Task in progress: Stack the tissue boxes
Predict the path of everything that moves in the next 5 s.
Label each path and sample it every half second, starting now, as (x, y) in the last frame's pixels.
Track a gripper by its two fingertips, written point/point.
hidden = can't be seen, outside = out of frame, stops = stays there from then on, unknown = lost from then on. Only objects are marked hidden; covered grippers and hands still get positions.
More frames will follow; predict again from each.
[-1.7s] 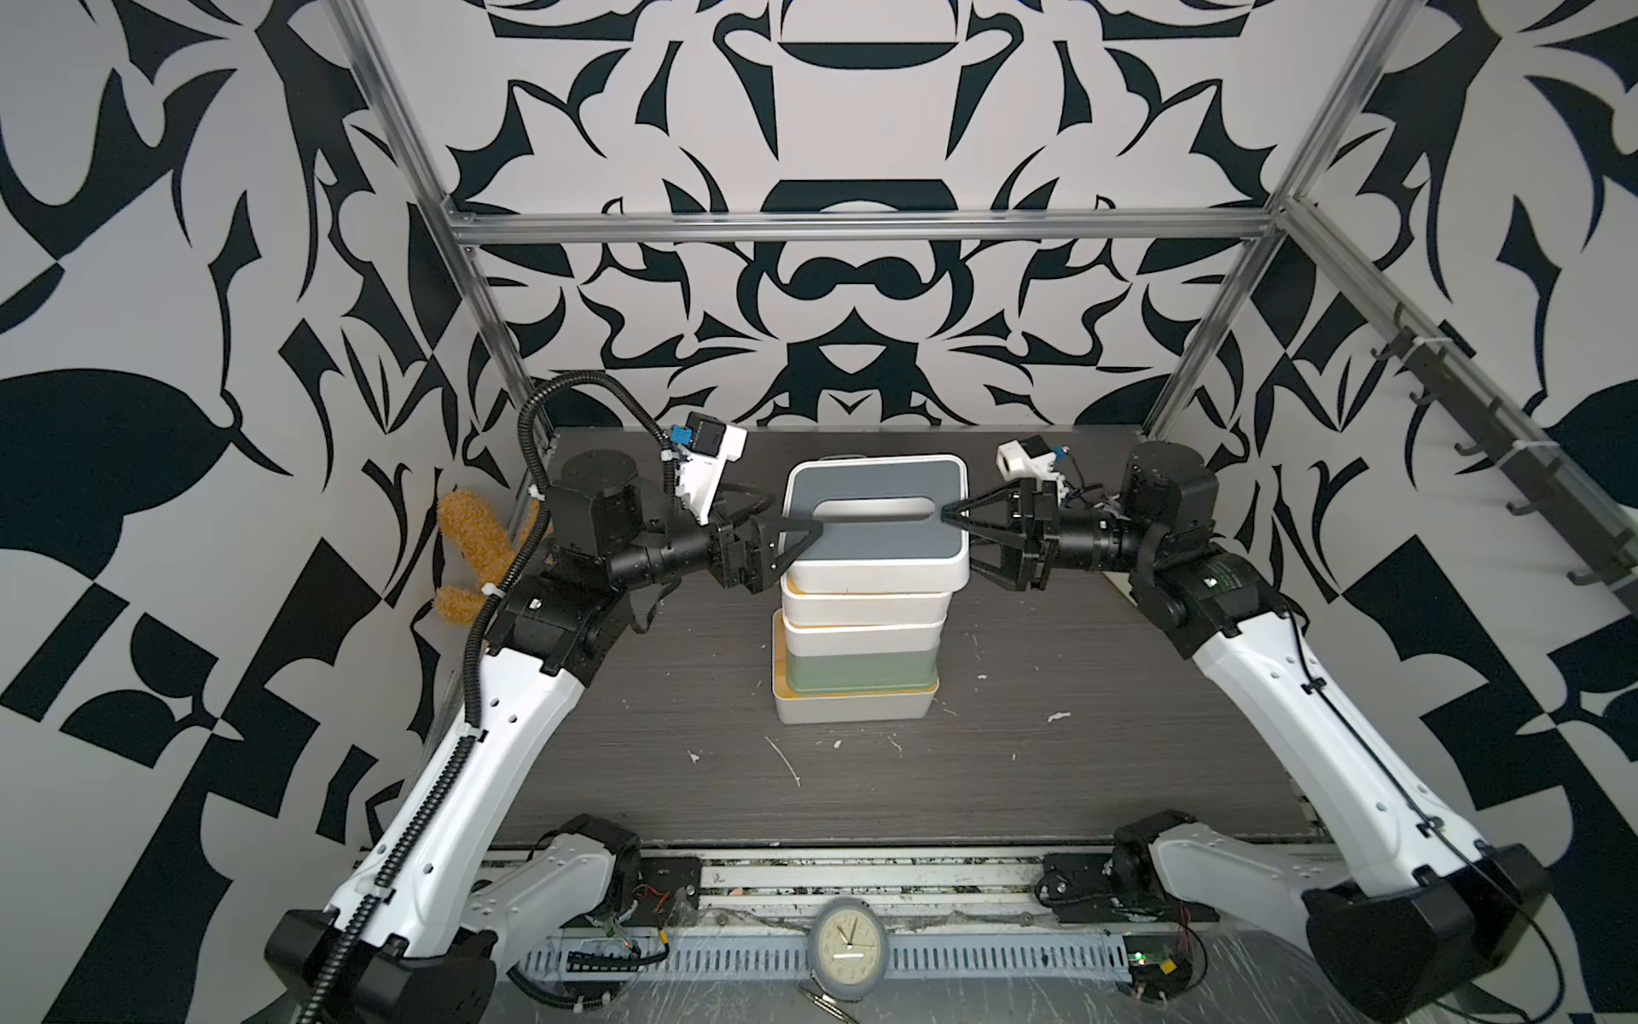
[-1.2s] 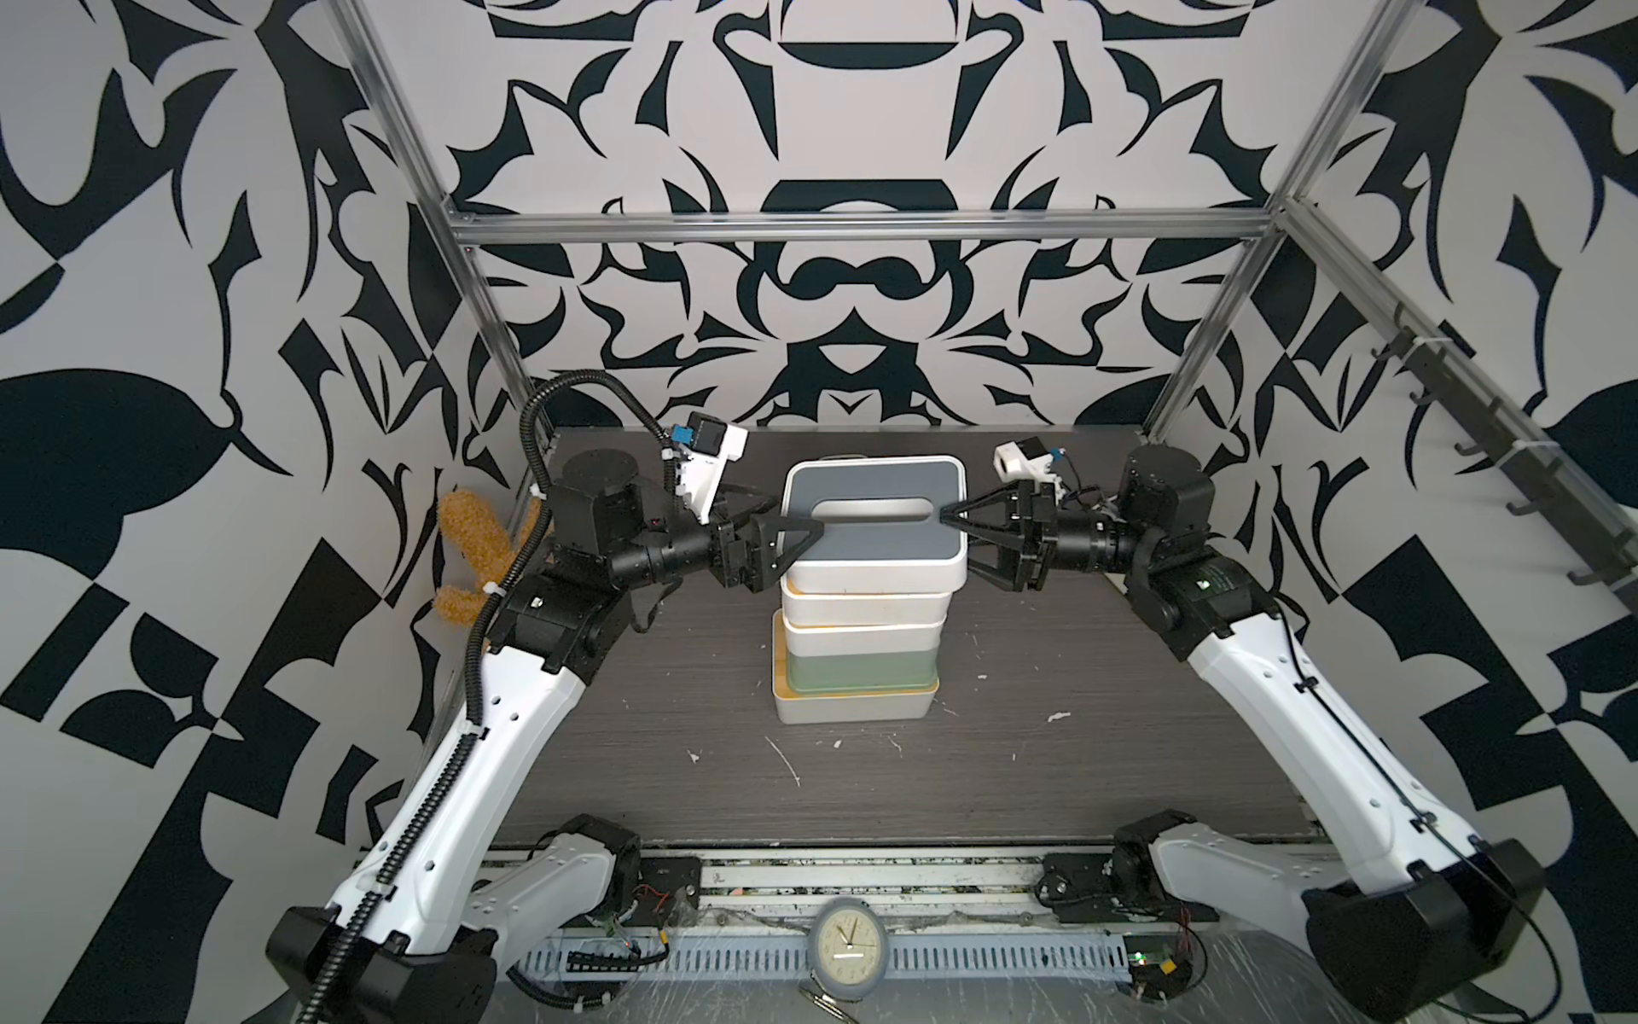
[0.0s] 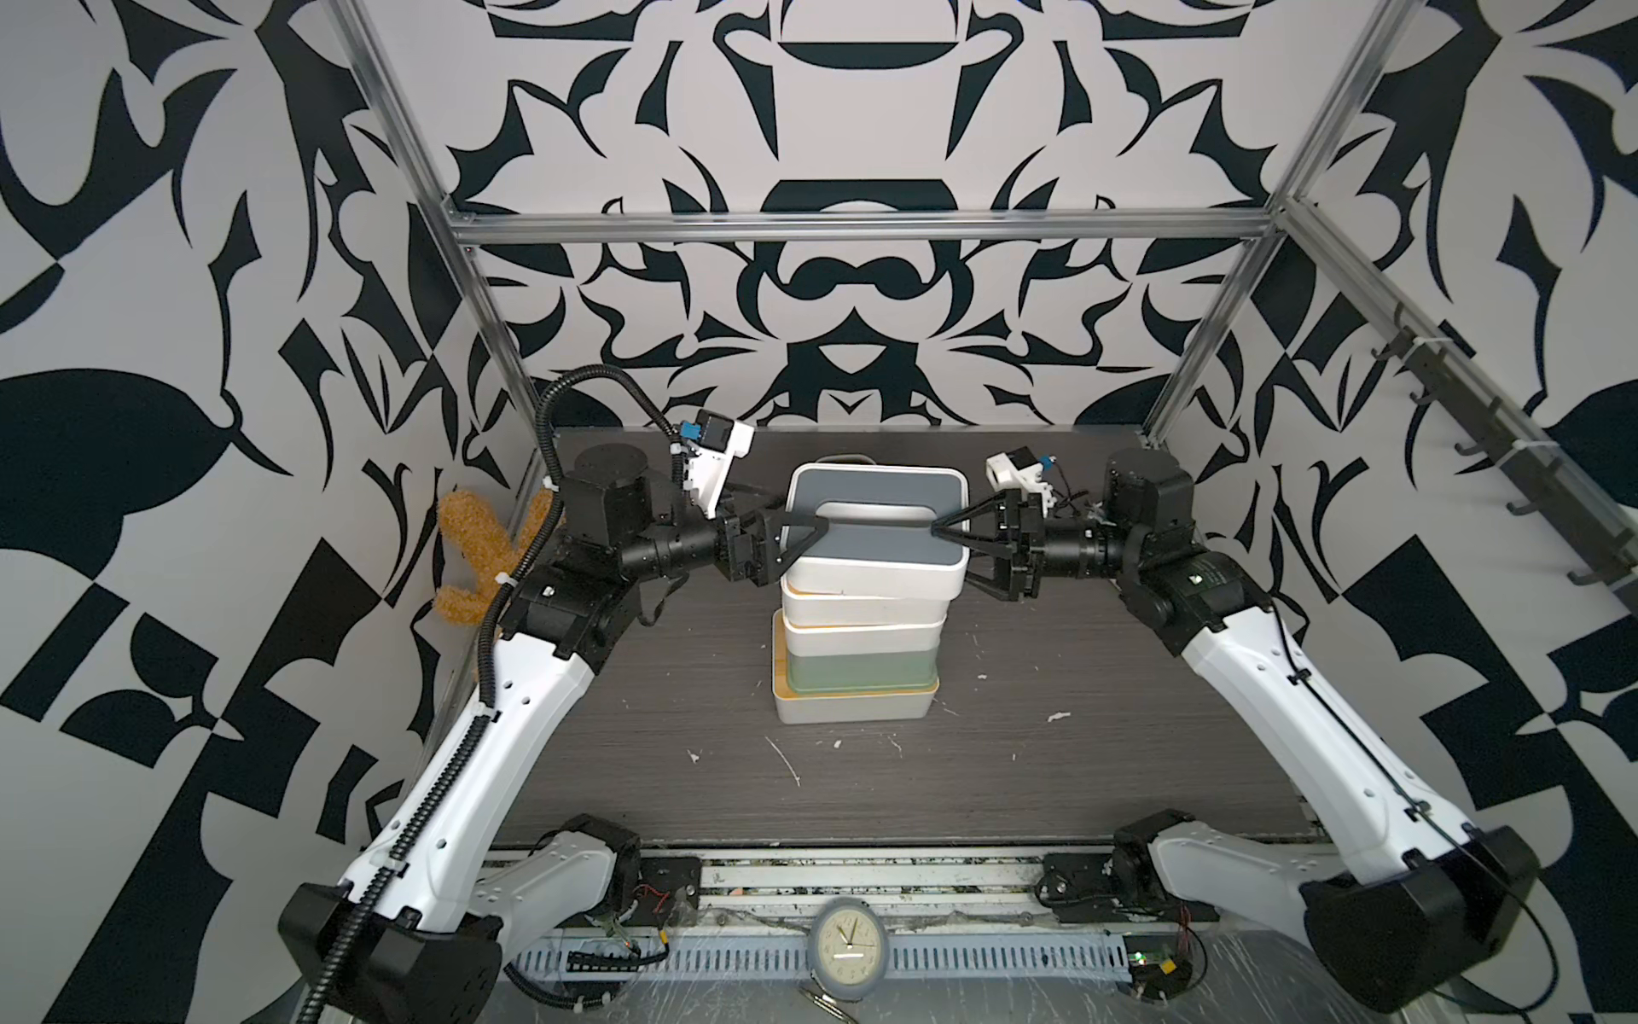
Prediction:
robot's right gripper: (936, 530)/(939, 561) (936, 524)/(944, 554) (936, 523)/(950, 551) (936, 521)/(950, 548) (936, 526)/(954, 553) (938, 518)/(964, 546) (941, 507)/(973, 537) (947, 498)/(982, 526) (934, 496)/(967, 521) (926, 499)/(960, 523) (918, 505)/(953, 526)

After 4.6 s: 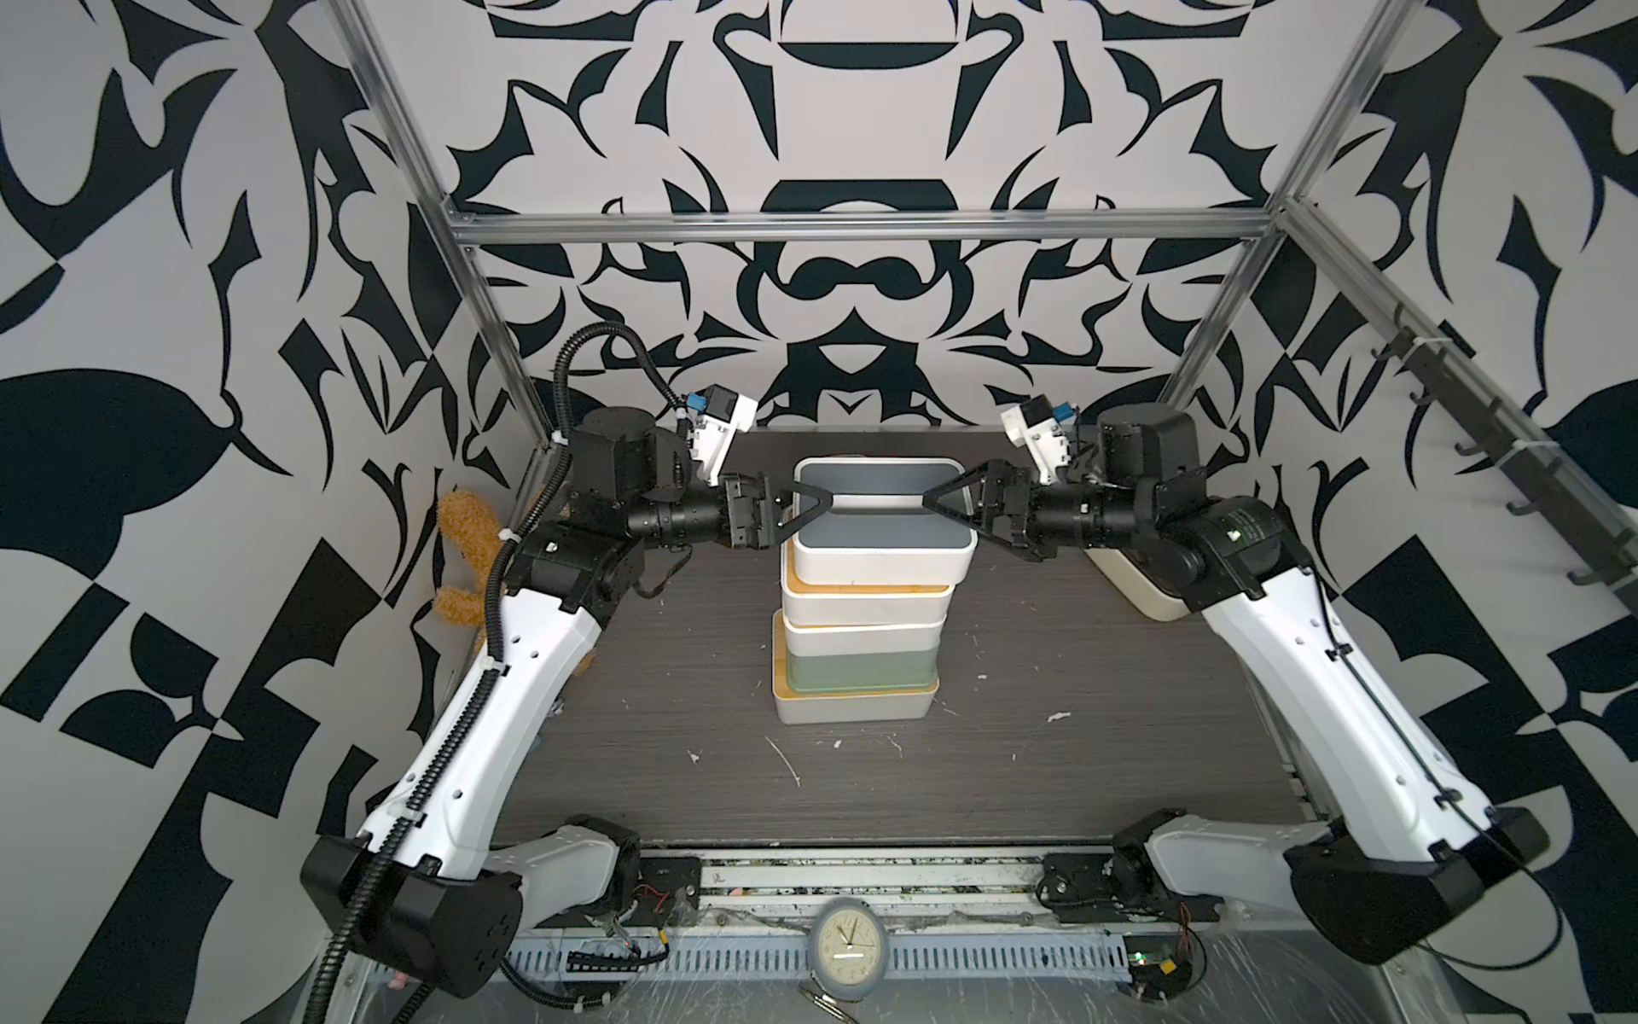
robot's left gripper: (797, 496)/(833, 502) (789, 499)/(828, 506) (787, 500)/(826, 508) (783, 502)/(823, 512) (782, 511)/(822, 519) (784, 516)/(824, 523) (766, 514)/(813, 521) (714, 494)/(770, 500) (714, 543)/(751, 524) stops
robot's right gripper: (925, 500)/(959, 523) (917, 505)/(952, 526) (914, 505)/(949, 526) (911, 507)/(946, 527) (911, 506)/(946, 527) (914, 504)/(954, 522) (917, 499)/(959, 517) (1054, 438)/(1103, 475) (1074, 500)/(1136, 523) (1093, 521)/(1147, 540) (1089, 528)/(1140, 546)

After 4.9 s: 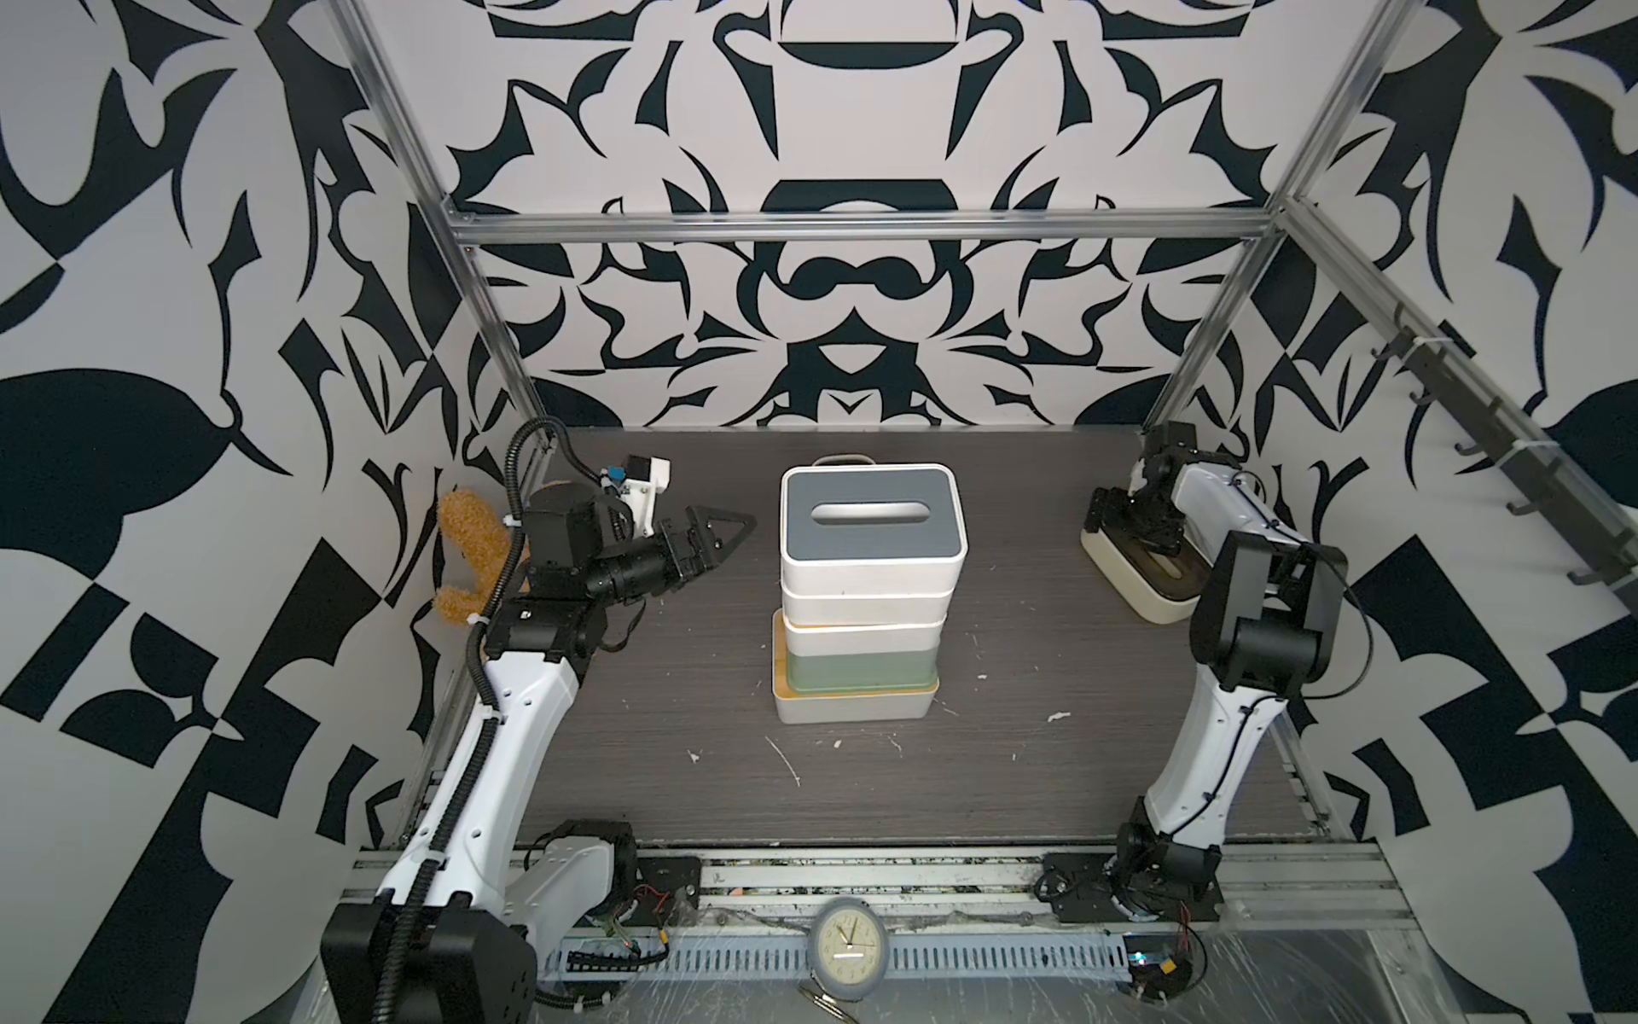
cream tissue box with brown lid: (1147, 566) (1124, 573) (1111, 571) (1111, 568) (1110, 568) (1104, 565) (1090, 536) (1070, 475) (1051, 417) (1039, 419) (1020, 434)
robot's left gripper: (722, 542)/(753, 522) (722, 541)/(753, 520) (722, 541)/(753, 521) (723, 541)/(754, 520) (724, 541)/(754, 520) (725, 540)/(754, 517) (721, 519)/(751, 496) (703, 456)/(735, 441) (830, 400)/(883, 415) (912, 413)/(983, 440) (955, 406)/(1031, 433)
robot's right gripper: (1088, 527)/(1141, 545) (1063, 527)/(1114, 548) (1065, 529)/(1120, 545) (1059, 564)/(1114, 575) (1057, 572)/(1111, 582) (1055, 578)/(1090, 583) (1050, 543)/(1079, 551) (1053, 461)/(1082, 466) (999, 445)/(1025, 429) (994, 465)/(1017, 437) (982, 492)/(1002, 460)

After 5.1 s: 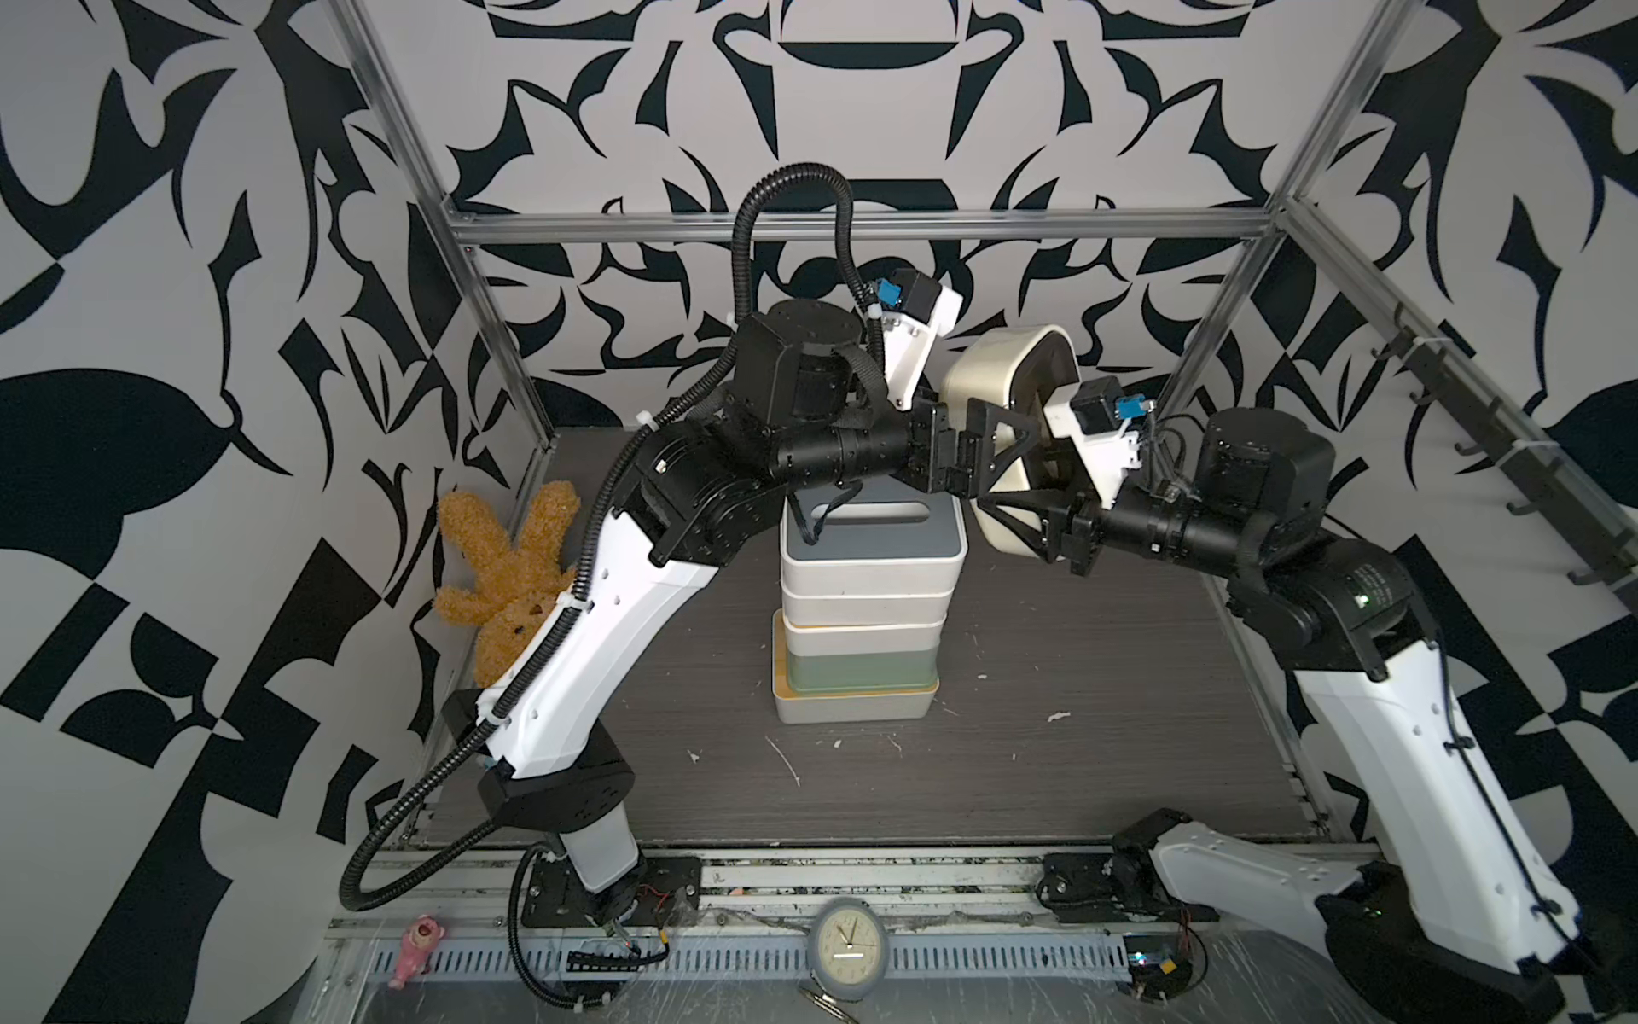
cream tissue box with brown lid: (1016, 438) (1007, 441) (998, 443) (988, 436) (977, 386) (944, 377) (896, 396) (870, 418) (875, 444) (866, 466) (870, 476)
robot's left gripper: (957, 407)/(1033, 431) (939, 404)/(1016, 415) (933, 409)/(998, 414) (913, 409)/(974, 410) (890, 370)/(951, 362) (799, 316)/(848, 283) (744, 371)/(770, 325) (779, 447)/(795, 397) (782, 467)/(794, 417) (774, 487)/(790, 438) (781, 497)/(799, 448)
robot's right gripper: (979, 497)/(1000, 465) (966, 519)/(988, 484) (965, 518)/(986, 483) (960, 515)/(983, 474) (1002, 469)/(1056, 411) (1066, 365)/(1142, 353) (1080, 353)/(1105, 388) (1094, 357)/(1108, 384) (1064, 391)/(1081, 410) (1014, 421)/(1034, 431) (1010, 428)/(1032, 436)

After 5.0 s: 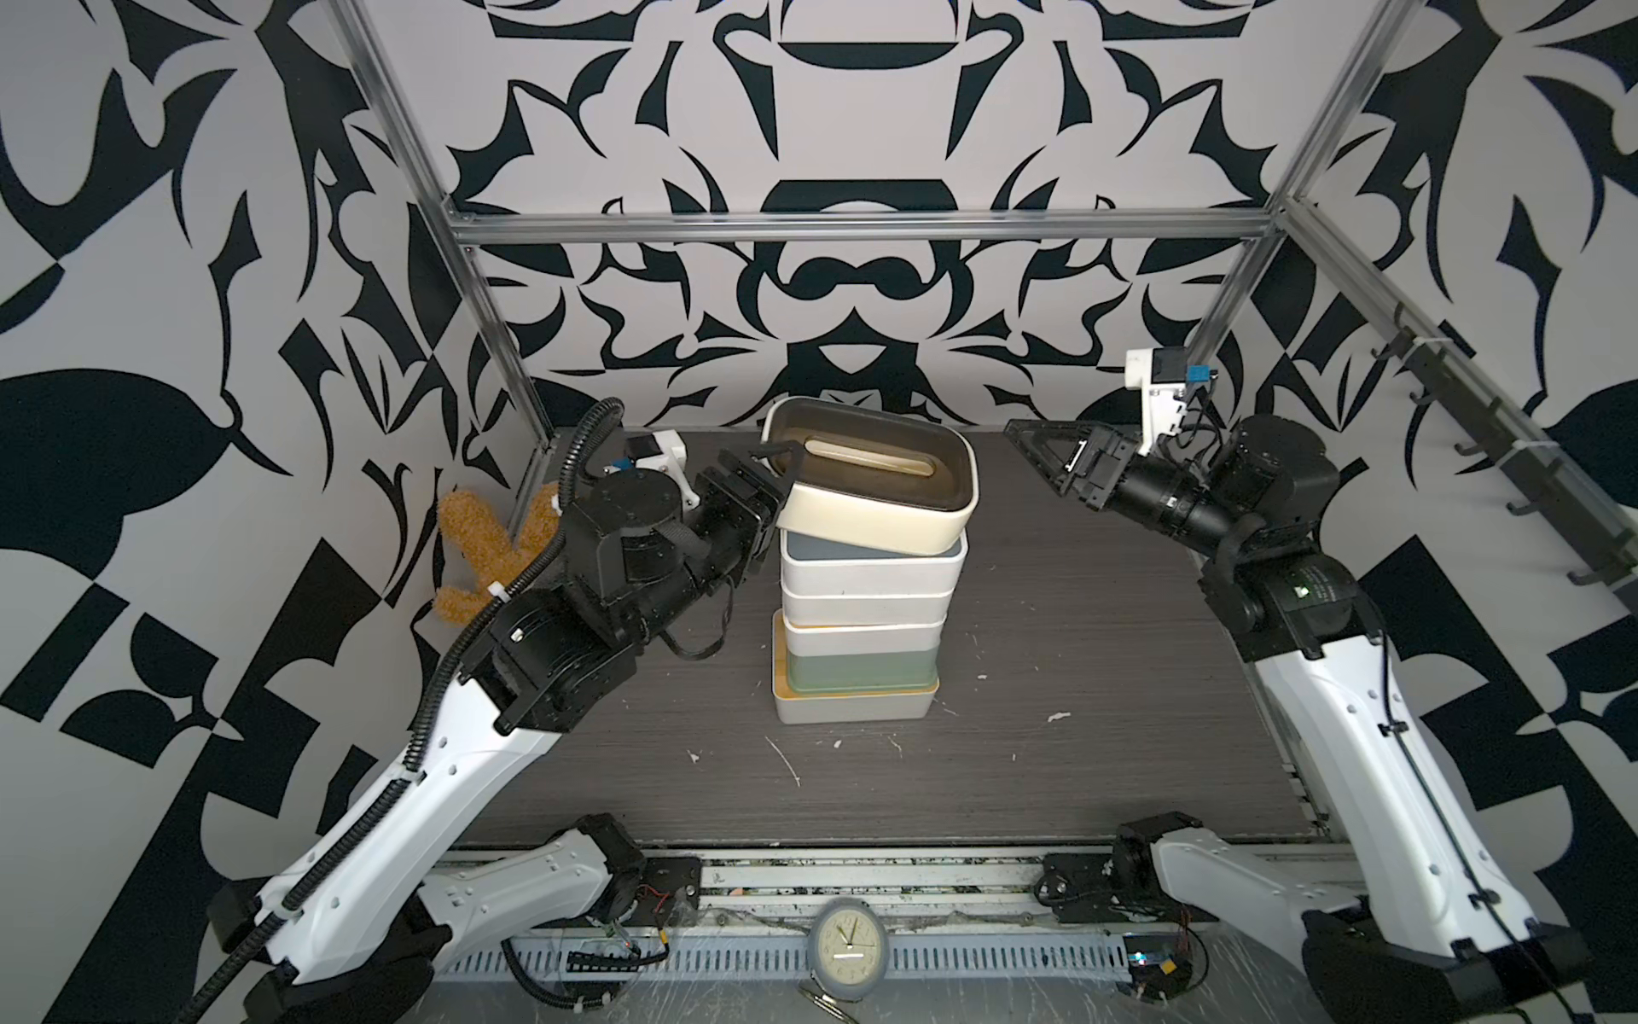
robot's left gripper: (780, 497)/(798, 448) (778, 500)/(801, 444) (776, 505)/(805, 445) (773, 520)/(809, 463) (769, 526)/(810, 472) (738, 525)/(791, 476) (679, 469)/(759, 458) (685, 441)/(740, 434) (716, 448)/(745, 431) (740, 462)/(768, 444) (752, 465)/(780, 448)
robot's right gripper: (1010, 427)/(1032, 436) (1009, 429)/(1032, 438) (1007, 431)/(1029, 440) (1007, 431)/(1030, 439) (1003, 431)/(1027, 439) (1001, 435)/(1029, 443) (1009, 441)/(1037, 452) (1001, 429)/(1015, 444) (977, 427)/(989, 441) (955, 425)/(967, 437) (951, 428)/(964, 438)

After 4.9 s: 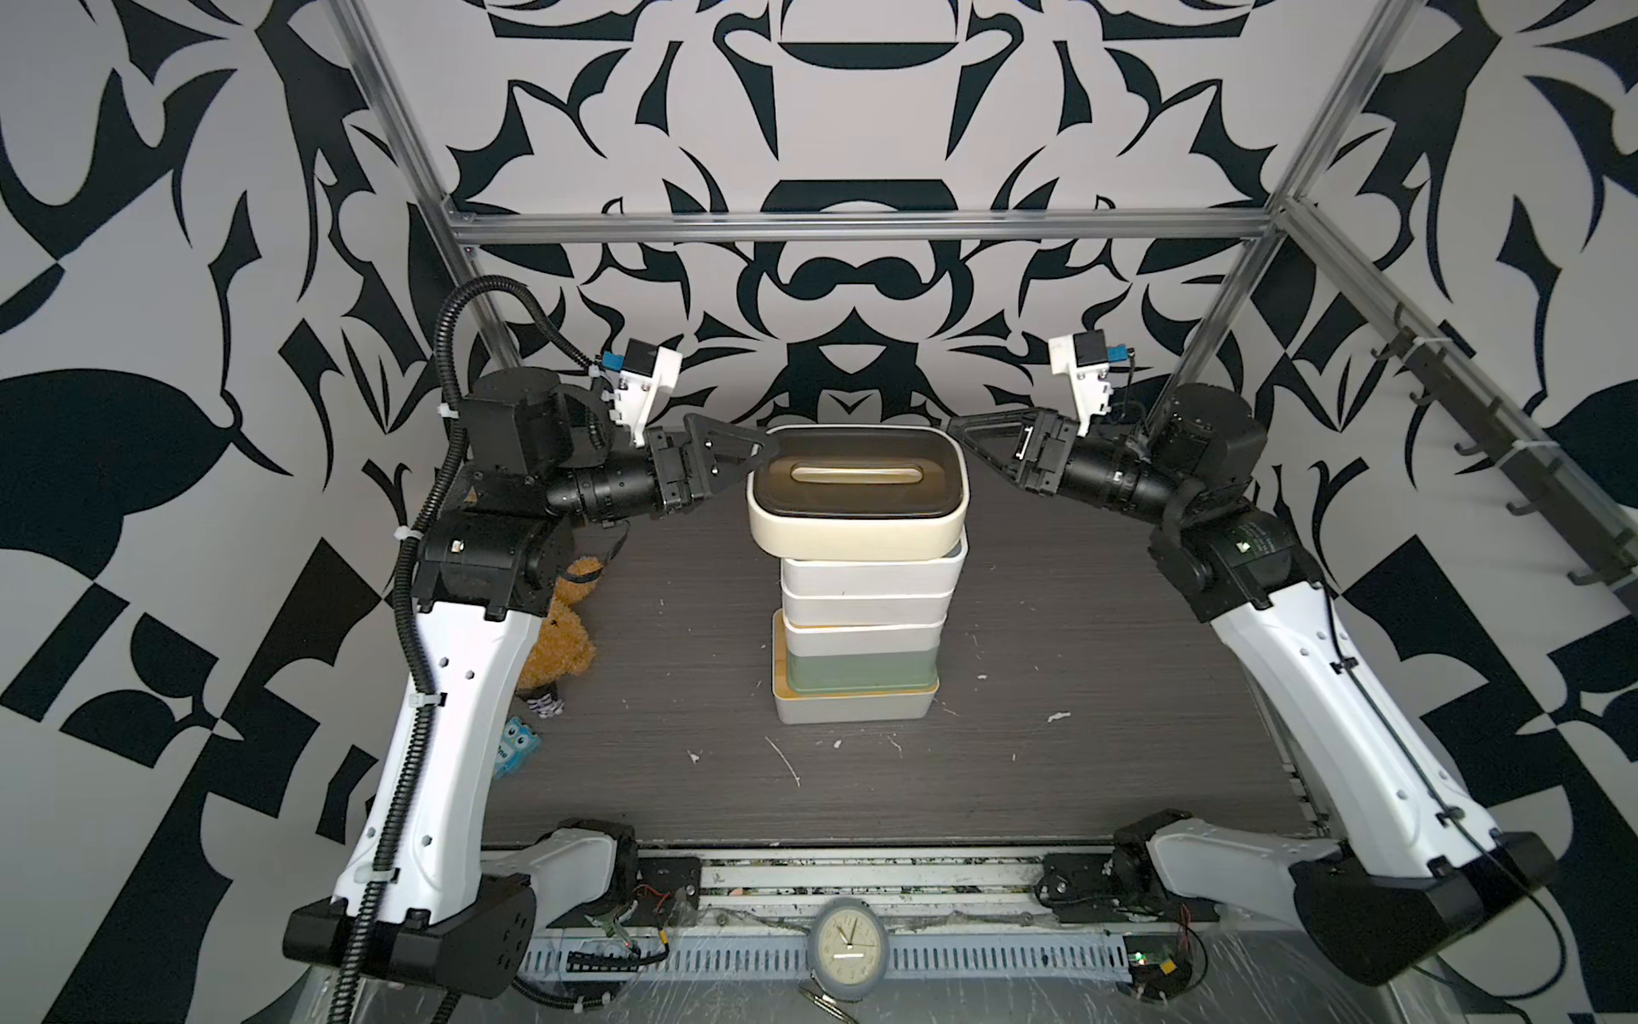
robot's left gripper: (750, 466)/(778, 448) (758, 466)/(787, 449) (764, 468)/(794, 449) (753, 465)/(789, 446) (678, 457)/(719, 424) (662, 497)/(699, 450) (670, 513)/(708, 466) (693, 515)/(734, 474) (718, 507)/(755, 468) (723, 518)/(759, 479) (722, 523)/(759, 486)
robot's right gripper: (951, 428)/(964, 438) (946, 431)/(959, 441) (947, 430)/(960, 440) (949, 426)/(970, 436) (1013, 424)/(1055, 433) (1046, 483)/(1092, 511) (1024, 506)/(1065, 537) (1019, 509)/(1060, 545) (988, 495)/(1015, 523) (909, 484)/(929, 504) (868, 494)/(885, 512)

